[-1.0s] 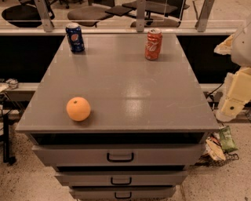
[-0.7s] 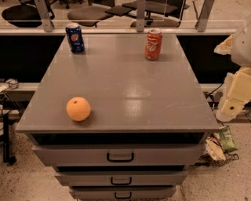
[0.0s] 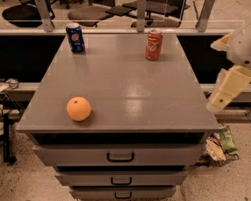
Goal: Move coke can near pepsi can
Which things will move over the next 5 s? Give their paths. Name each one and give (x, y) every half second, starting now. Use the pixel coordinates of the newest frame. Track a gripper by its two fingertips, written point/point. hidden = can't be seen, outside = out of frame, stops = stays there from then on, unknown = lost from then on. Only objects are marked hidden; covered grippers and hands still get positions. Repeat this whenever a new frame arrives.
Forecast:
red Coke can: (154, 44) (154, 44) (154, 44) (154, 44) (153, 44) (153, 44) (153, 41) (156, 33) (155, 32) (146, 32) (130, 33)
robot gripper: (211, 108)/(212, 46) (186, 89)/(197, 37) (165, 76)/(179, 33) (150, 67)/(164, 32) (147, 59)/(157, 36) (144, 52)/(151, 40) (145, 46)/(149, 38) (148, 38)/(152, 31) (146, 37)/(151, 30) (137, 37)/(142, 30) (122, 38)/(127, 31)

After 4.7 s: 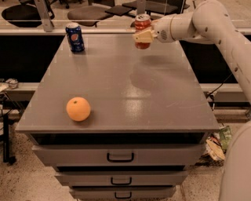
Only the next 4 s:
red Coke can: (143, 32) (124, 33) (108, 35) (96, 36) (90, 38) (86, 41) (85, 43) stops
robot gripper: (134, 37)/(139, 30) (116, 39)/(121, 32) (101, 40)/(106, 33) (89, 41)/(95, 34) (83, 43)/(89, 36) (78, 46)/(84, 38) (78, 48)/(86, 35) (89, 47)/(97, 28) (114, 37)/(120, 17)

